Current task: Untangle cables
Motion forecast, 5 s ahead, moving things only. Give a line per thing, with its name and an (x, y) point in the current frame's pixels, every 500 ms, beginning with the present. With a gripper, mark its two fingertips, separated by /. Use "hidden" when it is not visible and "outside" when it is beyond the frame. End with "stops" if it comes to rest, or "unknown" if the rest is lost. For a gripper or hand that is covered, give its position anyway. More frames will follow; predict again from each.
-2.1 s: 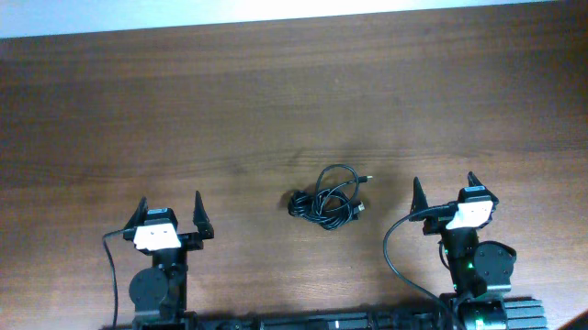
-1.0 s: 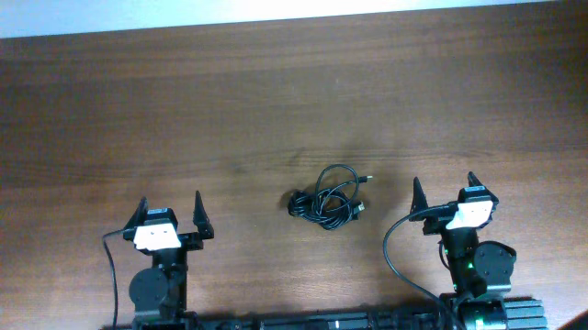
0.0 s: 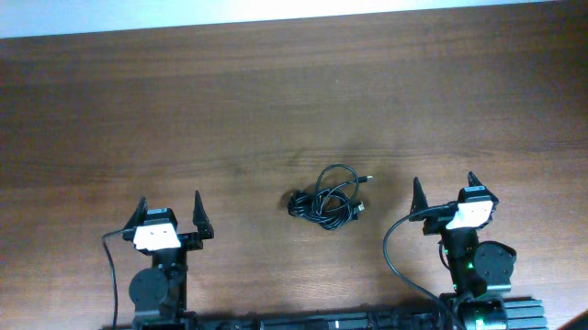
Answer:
robot's left gripper: (147, 199)/(196, 192) (147, 199)/(196, 192) (147, 199)/(196, 192) (145, 198)/(195, 191) (142, 197)/(194, 191) (165, 166)/(215, 173) (220, 150)/(257, 170) (270, 170)/(297, 201) (286, 202)/(306, 235) (296, 185)/(309, 224) (299, 202)/(301, 215)

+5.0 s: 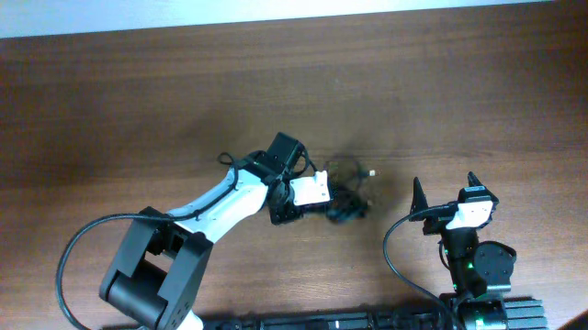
black cable bundle: (338, 196) (347, 183) (356, 171) (365, 144) (372, 97) (409, 105) (448, 145) (453, 147) (447, 134) (424, 109) (415, 96)
robot's left gripper: (299, 202)/(301, 215) (303, 205)/(303, 205) (313, 187)/(313, 187) (326, 179)/(326, 179) (332, 131)/(333, 132) (363, 136)/(364, 136) (396, 161)/(397, 162) (404, 166)/(404, 166) (393, 128)/(394, 129) (371, 100)/(372, 100) (365, 96)/(365, 97)
robot's right gripper: (417, 180)/(467, 174) (417, 180)/(467, 174) (417, 180)/(467, 174) (412, 181)/(460, 173) (409, 197)/(455, 182) (413, 204)/(457, 182) (434, 192)/(454, 184) (448, 186)/(448, 186) (448, 186)/(448, 186) (430, 195)/(456, 184) (426, 204)/(463, 184)

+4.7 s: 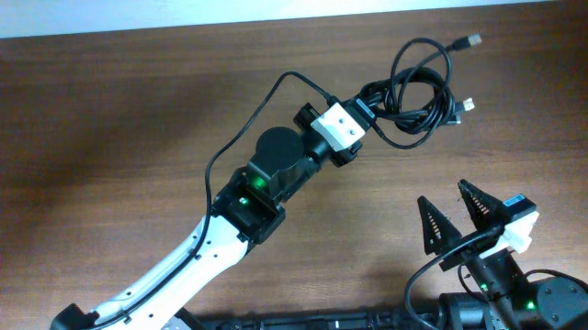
black cable bundle: (414, 97) (415, 95) (415, 93) (438, 147) (439, 156) (443, 173) (443, 181) (418, 155) (384, 123) (380, 117) (394, 126)
robot's left gripper: (365, 96)/(366, 96) (365, 96)/(366, 96) (369, 92)/(370, 93) (407, 151)/(407, 151) (408, 155)/(408, 156) (419, 161)/(419, 162) (415, 162)/(415, 162) (432, 186)/(433, 186) (368, 106)/(369, 107) (345, 89)/(345, 90) (346, 84)/(346, 85)
robot's right gripper: (422, 198)/(458, 182) (428, 205)/(466, 185) (425, 207)/(469, 185) (424, 211)/(471, 181) (422, 220)/(459, 190) (433, 211)/(439, 206) (412, 231)/(446, 197) (427, 219)/(431, 215) (423, 215)/(423, 215) (417, 220)/(430, 207) (413, 226)/(456, 188)

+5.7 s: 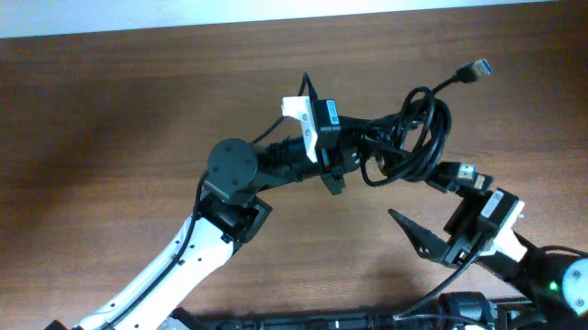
black cable bundle: (413, 138) (434, 171) (384, 136) (342, 99) (322, 85) (301, 71) (288, 66) (350, 93) (412, 109) (417, 116) (422, 122)
robot's left gripper: (399, 130)/(399, 130) (419, 152)/(419, 153) (370, 98)/(371, 98) (325, 65)/(325, 66) (292, 46)/(292, 46) (266, 35)/(267, 35) (261, 35)/(261, 35) (320, 56)/(321, 56) (370, 76)/(370, 76) (392, 95)/(393, 95) (381, 82)/(382, 83)
robot's right gripper: (393, 208)/(422, 165) (401, 190)/(401, 190) (406, 183)/(406, 183) (414, 178)/(414, 178) (417, 178)/(417, 178) (434, 174)/(435, 174) (392, 193)/(433, 162) (399, 195)/(422, 157) (419, 179)/(435, 149) (425, 167)/(429, 159) (419, 164)/(420, 164)

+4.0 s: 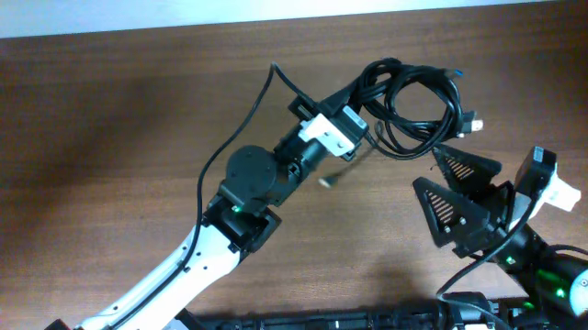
black cable bundle: (412, 109) (417, 116) (422, 122) (412, 121) (401, 114) (430, 130) (432, 133) (423, 129) (373, 94) (365, 85) (406, 116)
robot's left gripper: (370, 76)/(370, 76) (392, 95)/(393, 95) (381, 82)/(382, 83) (370, 86)/(370, 86) (350, 78)/(350, 78) (379, 100)/(379, 101) (391, 110)/(392, 111) (386, 97)/(387, 98) (323, 63)/(323, 64) (320, 76)/(320, 76) (382, 106)/(383, 106)
robot's right gripper: (419, 179)/(435, 149) (425, 167)/(429, 159) (419, 164)/(420, 164) (431, 161)/(431, 161) (414, 164)/(440, 161) (416, 165)/(435, 152) (424, 160)/(426, 158) (417, 170)/(419, 169) (414, 171)/(431, 168) (421, 162)/(451, 155) (410, 170)/(447, 142)

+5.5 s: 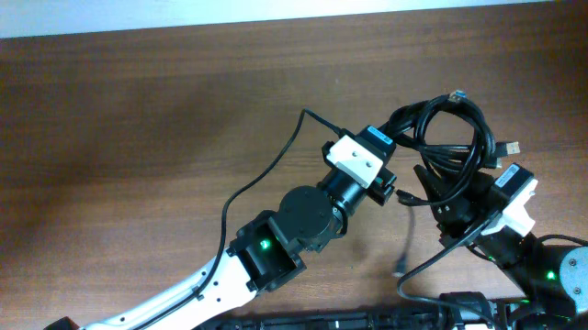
black cable bundle: (447, 147) (421, 109) (413, 108) (428, 118) (441, 129) (443, 133) (417, 116) (390, 106) (390, 129) (389, 166) (369, 214)
robot's left gripper: (400, 122)/(401, 122) (366, 89)/(366, 89) (364, 93)/(365, 93) (383, 108)/(384, 108) (406, 127)/(407, 127) (403, 125)/(403, 125) (370, 96)/(371, 97) (336, 80)/(337, 80) (365, 99)/(365, 99) (372, 122)/(372, 123) (378, 163)/(378, 164)
robot's right gripper: (419, 165)/(426, 158) (414, 170)/(416, 168) (410, 173)/(429, 154) (415, 171)/(435, 150) (422, 165)/(433, 154) (425, 160)/(425, 159) (415, 168)/(420, 163) (401, 182)/(429, 158) (431, 200)/(477, 182) (433, 215)/(490, 187) (403, 253)/(448, 199)

